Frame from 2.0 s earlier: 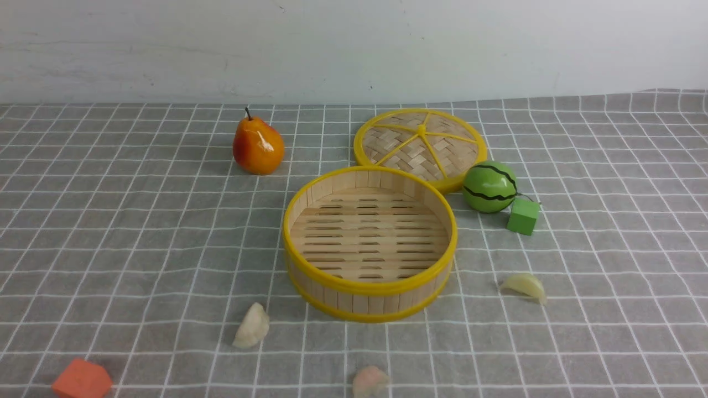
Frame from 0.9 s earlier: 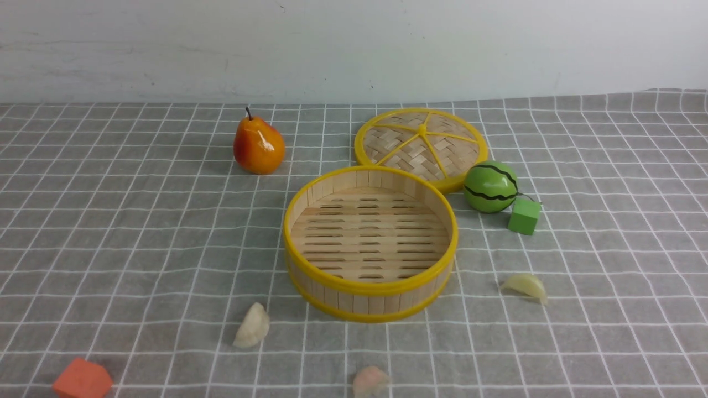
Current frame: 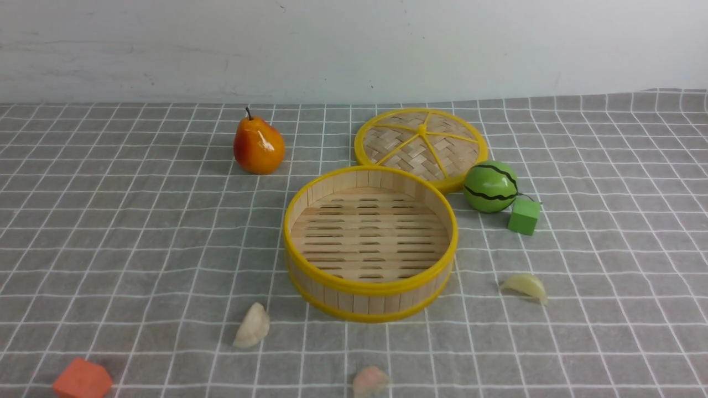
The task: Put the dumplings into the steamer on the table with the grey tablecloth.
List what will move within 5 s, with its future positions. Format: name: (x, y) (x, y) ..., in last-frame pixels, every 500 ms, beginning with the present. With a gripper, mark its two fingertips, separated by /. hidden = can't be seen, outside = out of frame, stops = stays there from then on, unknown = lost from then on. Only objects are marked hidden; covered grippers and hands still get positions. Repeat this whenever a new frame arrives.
white dumpling: (252, 326) (252, 326) (252, 326) (252, 326) (252, 326) (254, 318) (285, 266) (391, 199) (374, 213) stops
robot's left gripper: outside outside (79, 368)/(80, 368) (153, 317)/(153, 317) (221, 305)/(240, 313) (243, 317)/(275, 331) (288, 240)/(307, 245) (388, 193)/(407, 195) (364, 203)/(397, 207) (347, 129)/(401, 139) (311, 334)/(356, 366)
robot's right gripper: outside outside outside outside outside outside outside outside outside outside/(558, 395) (606, 385)/(609, 378)

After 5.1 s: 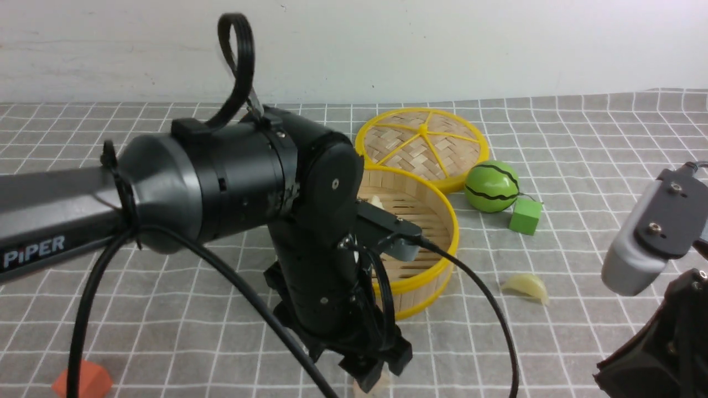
pink dumpling: (370, 380) (370, 380) hidden hidden (330, 221) stops
pale green dumpling: (525, 287) (525, 287) (525, 287) (525, 287) (525, 287) (526, 288) (530, 288) (488, 267) (392, 229) (380, 248) (377, 252)
robot's left gripper: (323, 348)/(367, 380) (349, 369)/(384, 397) (359, 385)/(371, 394) (344, 195)/(358, 197) (329, 224)/(344, 225) (318, 176)/(354, 177) (312, 87)/(312, 87) (235, 131)/(235, 131) (79, 322)/(79, 322) outside outside
robot's right gripper: (605, 385)/(609, 377) (599, 374)/(603, 366) (603, 373)/(608, 363) (604, 371)/(610, 361) (588, 306)/(597, 300) (552, 282)/(568, 273) (507, 295)/(537, 276) (499, 228)/(516, 219) (371, 234)/(386, 224) (362, 249)/(391, 232) (455, 186)/(456, 185)

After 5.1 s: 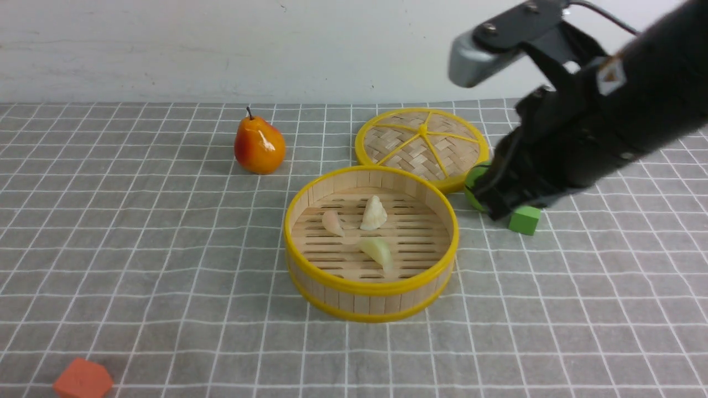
robot's left gripper: outside outside outside outside outside outside outside (16, 362)/(21, 362) outside outside outside
robot's right gripper: (484, 194)/(484, 194) (634, 213)/(634, 213) (668, 208)/(669, 207) outside outside outside outside outside stops

